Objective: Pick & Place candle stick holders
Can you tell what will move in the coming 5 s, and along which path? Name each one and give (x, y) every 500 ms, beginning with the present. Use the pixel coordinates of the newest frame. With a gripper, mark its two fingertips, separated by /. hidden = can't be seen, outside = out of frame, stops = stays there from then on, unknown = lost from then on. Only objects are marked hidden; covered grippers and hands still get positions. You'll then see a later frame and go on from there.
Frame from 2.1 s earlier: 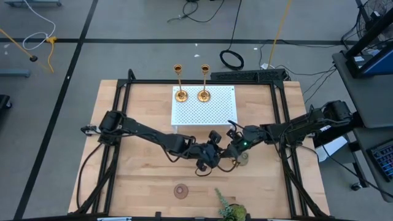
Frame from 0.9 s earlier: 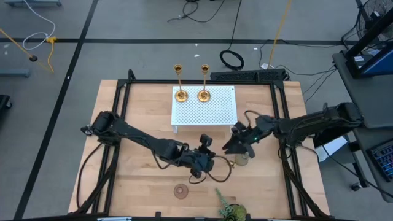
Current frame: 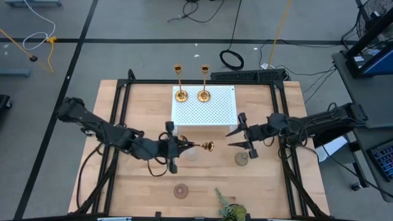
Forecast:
short gold candlestick holder: (195, 144) (205, 138) (207, 136) (209, 133) (213, 129) (216, 125) (220, 121) (222, 106) (223, 88) stops
robot's left gripper: (194, 142)/(194, 143) (205, 136)/(205, 137) (209, 136)/(210, 137) (210, 132)/(210, 132) (210, 132)/(210, 133) (209, 132)/(210, 135) (207, 126)/(209, 134) (192, 117)/(195, 125) (189, 114)/(192, 121) (188, 114)/(191, 121) (186, 120)/(189, 127)
robot's right gripper: (228, 143)/(226, 135) (217, 141)/(216, 134) (212, 137)/(212, 130) (208, 135)/(207, 127) (206, 131)/(206, 129) (206, 131)/(206, 130) (214, 123)/(214, 123) (226, 91)/(226, 90) (221, 82)/(221, 82) (221, 83)/(222, 82) (221, 87)/(224, 83)

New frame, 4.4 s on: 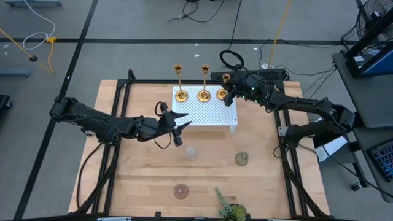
clear glass candle holder: (192, 153) (192, 153) (192, 153) (192, 153) (192, 153) (192, 153) (192, 153) (192, 153) (192, 148) (187, 129) (183, 110)
robot's left gripper: (188, 114)/(191, 121) (187, 118)/(190, 125) (186, 137)/(187, 144) (172, 148)/(171, 156) (177, 149)/(177, 156) (184, 148)/(185, 155) (193, 147)/(193, 157) (195, 149)/(196, 156) (198, 146)/(199, 153) (192, 120)/(194, 127) (186, 103)/(190, 109)
robot's right gripper: (221, 82)/(222, 82) (221, 86)/(223, 83) (226, 93)/(230, 87) (223, 120)/(225, 113) (225, 142)/(224, 134) (224, 145)/(223, 137) stops

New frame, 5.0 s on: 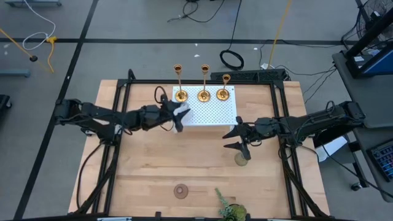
green glass candle holder: (242, 159) (242, 159) (242, 159) (242, 159) (242, 159) (242, 159) (242, 159) (241, 158) (240, 157) (236, 149) (229, 130)
robot's left gripper: (186, 103)/(190, 109) (186, 103)/(189, 110) (184, 100)/(187, 107) (179, 100)/(182, 107) (182, 100)/(186, 106) (183, 102)/(187, 108) (179, 102)/(182, 108) (175, 103)/(178, 110) (176, 106)/(178, 113) stops
robot's right gripper: (223, 145)/(222, 137) (224, 146)/(223, 139) (233, 162)/(229, 152) (238, 161)/(236, 151) (240, 161)/(237, 151) (241, 162)/(238, 153) (241, 162)/(237, 153) (241, 162)/(238, 153) (239, 159)/(238, 153) (239, 155)/(237, 148) (225, 119)/(227, 112)

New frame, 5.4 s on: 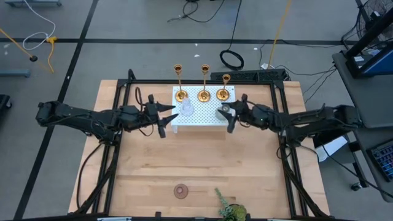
pink glass candle holder: (181, 191) (181, 191) (181, 191) (181, 191) (181, 191) (182, 191) (183, 192) (186, 190) (189, 187) (189, 187) (191, 184)
robot's left gripper: (176, 107)/(178, 114) (178, 120)/(179, 128) (177, 153)/(174, 160) (182, 173)/(178, 180) (181, 181)/(178, 188) (180, 185)/(174, 194) (181, 189)/(176, 197) (186, 182)/(182, 191) (187, 181)/(183, 190) (193, 185)/(189, 194) (194, 183)/(192, 188)
robot's right gripper: (218, 109)/(221, 103) (217, 108)/(222, 100) (217, 106)/(222, 97) (218, 104)/(223, 94) (218, 112)/(222, 101) (217, 130)/(219, 118) (219, 143)/(220, 131) (219, 147)/(219, 134) (217, 159)/(215, 146) stops

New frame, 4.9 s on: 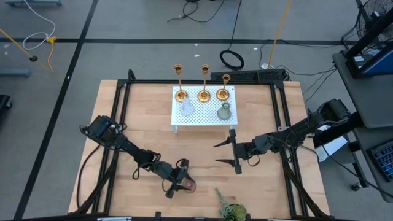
pink glass candle holder: (189, 186) (197, 175) (203, 158) (209, 142) (209, 127) (206, 114) (205, 111) (204, 112) stops
robot's left gripper: (194, 183)/(191, 190) (200, 173)/(198, 180) (214, 150)/(213, 156) (219, 135)/(220, 141) (209, 116)/(213, 122) (209, 104)/(213, 110) (206, 104)/(211, 110) (206, 103)/(210, 108) (204, 102)/(209, 108) (200, 102)/(206, 109) (183, 112)/(188, 121)
robot's right gripper: (215, 160)/(213, 147) (215, 160)/(213, 147) (215, 160)/(213, 147) (214, 150)/(215, 138) (214, 150)/(216, 138) (214, 150)/(216, 138) (214, 150)/(216, 138) (214, 151)/(215, 139) (214, 152)/(215, 140) (214, 152)/(215, 140) (216, 159)/(217, 147)

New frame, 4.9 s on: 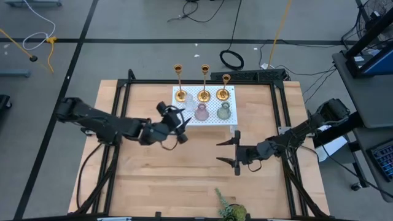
robot's left gripper: (186, 109)/(191, 117) (171, 129)/(173, 133) (154, 128)/(154, 128) (157, 134)/(157, 134) (156, 126)/(156, 127) stops
robot's right gripper: (216, 158)/(216, 146) (227, 162)/(226, 155) (239, 151)/(239, 151) (245, 148)/(245, 148) (244, 139)/(244, 139) stops

